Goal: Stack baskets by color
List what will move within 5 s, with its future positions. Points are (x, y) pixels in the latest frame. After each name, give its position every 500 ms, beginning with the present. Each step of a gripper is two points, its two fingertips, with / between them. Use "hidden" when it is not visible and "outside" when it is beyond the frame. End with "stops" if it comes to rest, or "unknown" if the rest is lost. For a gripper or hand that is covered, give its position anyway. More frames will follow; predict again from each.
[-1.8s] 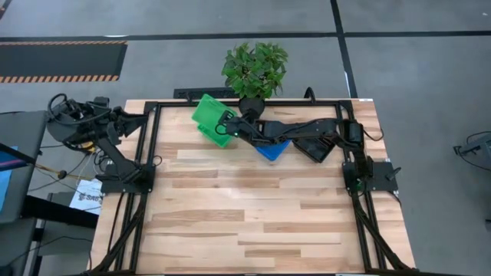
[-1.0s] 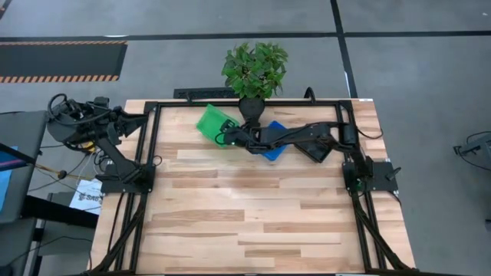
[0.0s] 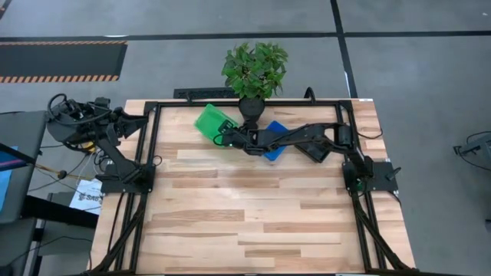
robot's left gripper: (150, 119)/(150, 121) (150, 119)/(150, 121) (150, 119)/(150, 121) (150, 119)/(150, 122) (150, 118)/(150, 121) (150, 125)/(150, 129) (137, 109)/(136, 113) (149, 140)/(146, 146) (171, 176)/(168, 182) (182, 186)/(179, 191) (184, 172)/(183, 177)
robot's right gripper: (230, 132)/(230, 132) (230, 133)/(231, 134) (230, 133)/(233, 135) (227, 130)/(233, 134) (230, 110)/(237, 112) (256, 114)/(261, 105) (303, 110)/(306, 102) (317, 138)/(316, 133) (312, 144)/(312, 138) (304, 151)/(305, 146) (300, 157)/(302, 152)

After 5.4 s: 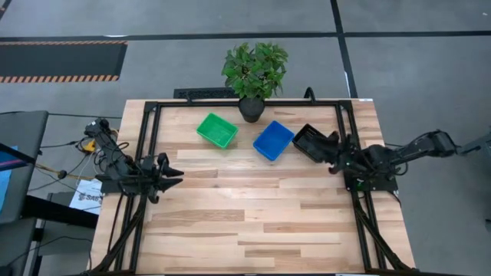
robot's left gripper: (184, 174)/(183, 180) (184, 175)/(183, 180) (184, 170)/(184, 176) (185, 168)/(185, 174) (185, 169)/(185, 175) (180, 196)/(176, 202) (177, 205)/(172, 211) (187, 194)/(184, 200) (191, 177)/(189, 184) (191, 170)/(188, 176) (180, 190)/(175, 196)
robot's right gripper: (313, 142)/(313, 136) (329, 162)/(327, 152) (313, 178)/(311, 169) stops

